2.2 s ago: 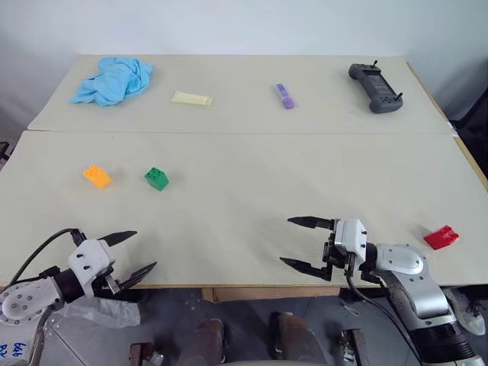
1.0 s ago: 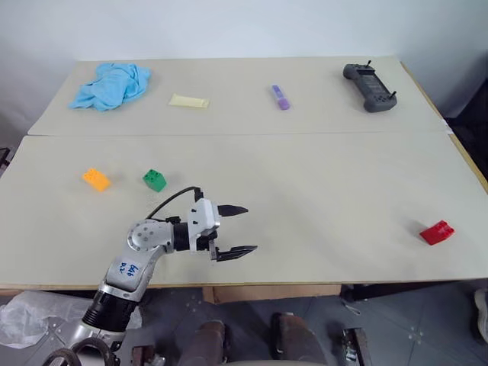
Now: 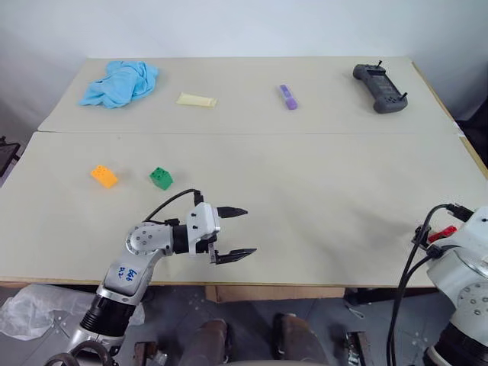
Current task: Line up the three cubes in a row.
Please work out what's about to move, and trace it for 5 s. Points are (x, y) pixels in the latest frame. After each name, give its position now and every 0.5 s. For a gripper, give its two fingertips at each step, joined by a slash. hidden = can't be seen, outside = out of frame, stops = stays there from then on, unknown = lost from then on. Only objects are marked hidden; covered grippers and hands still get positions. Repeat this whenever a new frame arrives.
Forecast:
red toy brick: (441, 237) (376, 215) (294, 197) (287, 204) (280, 210) stops
green toy brick: (156, 179) (156, 179) (156, 179) (156, 179) (156, 179) (156, 179) (157, 179) (162, 182) (203, 187) (225, 199) (231, 209)
left gripper: (249, 212)/(257, 249) (234, 214)/(244, 248) (213, 212)/(226, 245) (155, 228)/(179, 249) (96, 243)/(132, 253) (81, 237)/(119, 242) (131, 182)/(161, 194) (155, 176)/(178, 184) (202, 177)/(208, 193) (227, 189)/(230, 209) (216, 190)/(220, 216)
right gripper: (454, 228)/(429, 236) (382, 211)/(368, 222) (296, 190)/(288, 208) (289, 189)/(284, 216) (281, 189)/(280, 224) (280, 187)/(274, 227) (284, 182)/(274, 223) (282, 188)/(270, 230) (299, 193)/(285, 232) (309, 199)/(293, 239) (308, 201)/(292, 241)

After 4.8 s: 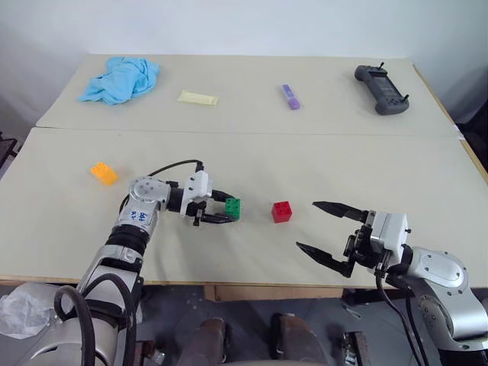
orange toy brick: (97, 177) (97, 177) (97, 177) (97, 177) (105, 172) (126, 160) (147, 147) (179, 178) (188, 199) (186, 206) (185, 206)
left gripper: (235, 197)/(237, 219) (188, 180)/(195, 212) (14, 250)/(55, 242) (57, 198)/(95, 195) (90, 162)/(121, 163) (116, 154)/(142, 157) (141, 145)/(163, 151) (176, 174)/(190, 189) (188, 192)/(196, 209) (189, 197)/(193, 219) (166, 181)/(169, 215)
right gripper: (312, 203)/(296, 242) (301, 197)/(287, 238) (274, 182)/(264, 226) (267, 188)/(259, 232) (266, 193)/(257, 237) (268, 196)/(259, 239) (270, 199)/(261, 241) (282, 199)/(270, 240) (288, 200)/(274, 241) (288, 203)/(275, 245) (305, 197)/(298, 240)

